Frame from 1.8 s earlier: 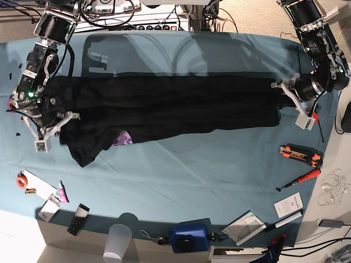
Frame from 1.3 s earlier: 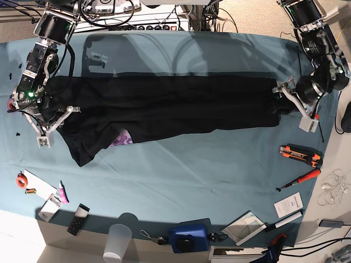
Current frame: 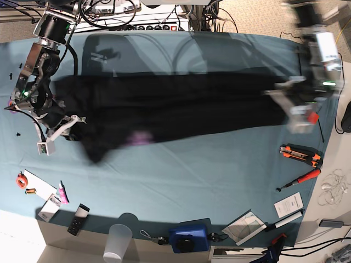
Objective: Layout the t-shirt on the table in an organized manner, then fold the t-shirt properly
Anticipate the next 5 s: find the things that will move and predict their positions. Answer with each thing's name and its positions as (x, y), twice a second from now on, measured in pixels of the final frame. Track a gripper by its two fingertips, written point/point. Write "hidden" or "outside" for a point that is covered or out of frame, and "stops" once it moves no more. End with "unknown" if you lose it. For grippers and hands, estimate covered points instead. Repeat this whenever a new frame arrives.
black printed t-shirt: (163, 107) (156, 108) (148, 109) (143, 110) (142, 111) (142, 111) (142, 111) (142, 111) (145, 111) (141, 114) (120, 122)
robot's left gripper: (279, 106)/(276, 106) (270, 113)/(267, 112) (216, 122)/(213, 121) (181, 123)/(178, 121) (168, 145)/(153, 136) (200, 120)/(196, 118) (200, 117)/(197, 115) (198, 117)/(195, 114) stops
robot's right gripper: (82, 133)/(78, 133) (81, 133)/(77, 132) (80, 133)/(75, 133) (79, 134)/(75, 134) (77, 135)/(73, 135) (75, 137)/(70, 137) (76, 130)/(62, 130) (78, 109)/(68, 109) (100, 111)/(94, 110) (107, 111)/(105, 110) (67, 135)/(65, 134)

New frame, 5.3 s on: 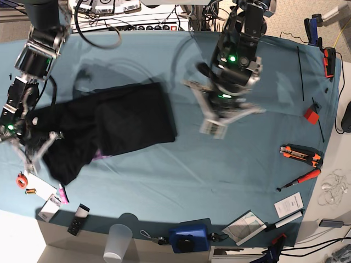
black printed t-shirt: (104, 125) (122, 124) (131, 124) (132, 123) (133, 120) (134, 117) (135, 115) stops
robot's left gripper: (217, 122)/(214, 121) (260, 119)/(256, 119) (256, 117)/(252, 117) (256, 120)/(253, 120) (256, 120)/(253, 120) (256, 120)/(253, 120) (254, 122)/(250, 121) (171, 118)/(170, 118) (159, 95)/(158, 95) (161, 111)/(160, 110) (239, 126)/(239, 126)
robot's right gripper: (52, 142)/(51, 142) (94, 144)/(93, 145) (123, 125)/(122, 126) (130, 119)/(129, 121) (143, 99)/(139, 105) (159, 115)/(154, 121) (151, 147)/(146, 152) (114, 147)/(113, 147) (121, 130)/(121, 130) (146, 146)/(146, 146) (152, 130)/(152, 131)

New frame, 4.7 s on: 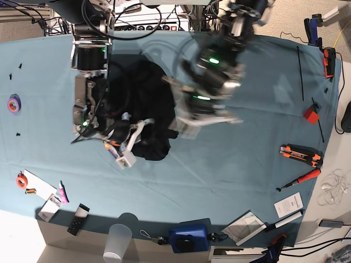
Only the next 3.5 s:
robot's left gripper: (187, 124)/(186, 124) (249, 114)/(248, 114) (277, 93)/(276, 93) (279, 74)/(278, 73) (276, 30)/(275, 29) outside outside outside
robot's right gripper: (151, 135)/(151, 135) (143, 141)/(142, 141) (120, 115)/(120, 115) (67, 77)/(66, 77) (70, 36)/(70, 36) outside outside outside

